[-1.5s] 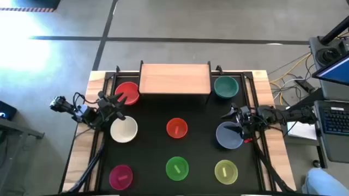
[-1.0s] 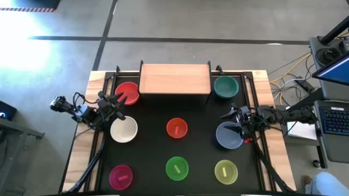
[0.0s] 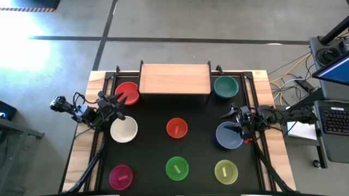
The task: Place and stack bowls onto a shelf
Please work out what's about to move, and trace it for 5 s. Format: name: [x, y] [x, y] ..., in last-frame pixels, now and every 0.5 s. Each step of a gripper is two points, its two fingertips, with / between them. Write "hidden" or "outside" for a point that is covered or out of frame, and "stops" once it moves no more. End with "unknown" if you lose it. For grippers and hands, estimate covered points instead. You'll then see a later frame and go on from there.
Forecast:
robot's right gripper: [221, 127]/[219, 120] [221, 127]/[219, 120] [221, 127]/[219, 120] [221, 127]/[219, 120] [221, 127]/[219, 120] [221, 127]/[219, 120] [221, 127]/[219, 120] [221, 127]/[219, 120] [221, 127]/[219, 119] [220, 121]/[219, 113] [223, 109]/[223, 103]

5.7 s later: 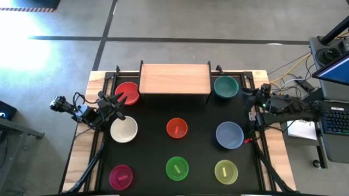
teal bowl: [226, 87] [226, 87] [226, 87] [226, 87] [226, 87] [226, 87] [226, 85] [230, 76] [233, 66] [227, 60] [209, 61]
robot's right gripper: [233, 93]/[237, 90] [228, 93]/[234, 89] [233, 84]/[241, 81] [228, 89]/[235, 85] [222, 97]/[228, 92] [222, 101]/[226, 95] [221, 99]/[223, 96] [224, 94]/[224, 94] [225, 85]/[225, 85] [220, 65]/[220, 65] [200, 72]/[200, 72]

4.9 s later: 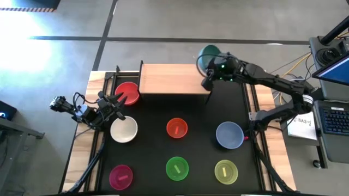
teal bowl: [210, 59] [198, 72] stops
blue bowl: [230, 135] [230, 135] [230, 135] [230, 135] [230, 135] [230, 135] [230, 135] [230, 135] [230, 135] [226, 133] [213, 120]
robot's right gripper: [202, 70]/[202, 70] [192, 85]/[192, 85] [192, 88]/[192, 88] [192, 88]/[193, 87] [194, 84]/[196, 80] [195, 92]/[198, 86] [209, 117]/[213, 113] [215, 135]/[220, 131] [216, 144]/[220, 140] [219, 145]/[220, 145] [206, 133]/[206, 133]

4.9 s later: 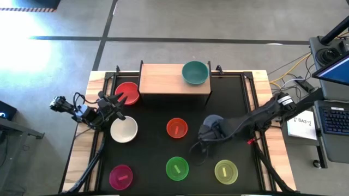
blue bowl: [215, 128] [209, 98] [204, 67] [200, 68] [197, 68] [197, 72] [197, 72] [200, 69] [199, 71] stops
robot's right gripper: [209, 141]/[209, 141] [197, 105]/[197, 105] [194, 77]/[194, 77] [191, 79]/[191, 79] [189, 78]/[190, 77] [191, 80]/[194, 76] [195, 81]/[197, 77] [197, 80]/[197, 80] [198, 83]/[198, 83] [198, 83]/[199, 79] [195, 79]/[197, 75]

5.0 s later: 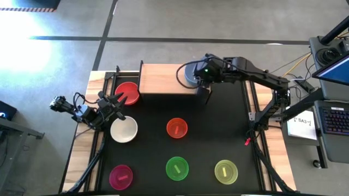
white bowl: [124, 129] [124, 129] [124, 129] [124, 129] [124, 129] [124, 129] [130, 131] [139, 135] [161, 145] [175, 147] [179, 147]
robot's left gripper: [124, 93]/[127, 96] [125, 94]/[128, 98] [126, 95]/[128, 98] [125, 112]/[128, 116] [133, 134]/[134, 138] [131, 140]/[133, 143] [131, 141]/[131, 142] [142, 147]/[142, 147] [157, 160]/[157, 160] [166, 158]/[166, 158] [169, 158]/[169, 158]
robot's right gripper: [195, 79]/[197, 75] [192, 82]/[193, 78] [193, 83]/[194, 80] [195, 85]/[196, 82] [195, 87]/[196, 83] [196, 88]/[197, 85] [197, 90]/[198, 86] [195, 96]/[195, 93] [192, 122]/[190, 118] [196, 141]/[192, 136] [195, 148]/[189, 143]

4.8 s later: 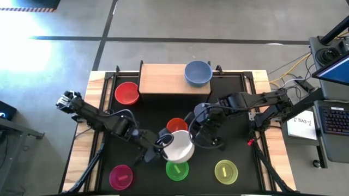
white bowl: [178, 146] [181, 147] [183, 147] [187, 146] [188, 130] [191, 112] [196, 75] [202, 64] [199, 68] [199, 71] [198, 71]
robot's left gripper: [168, 157]/[168, 157] [171, 155]/[171, 155] [172, 152]/[172, 152] [179, 148]/[176, 151] [184, 127]/[182, 134] [180, 110]/[180, 117] [169, 99]/[172, 106] [168, 99]/[171, 106] [167, 100]/[170, 106] [164, 100]/[167, 106] [145, 96]/[149, 101]
robot's right gripper: [198, 146]/[192, 142] [196, 150]/[191, 146] [198, 153]/[197, 153] [200, 154]/[200, 154] [197, 140]/[197, 140] [194, 125]/[194, 125] [193, 91]/[193, 91] [197, 78]/[197, 78] [194, 81]/[195, 80] [196, 82]/[196, 79] [198, 75]/[198, 72]

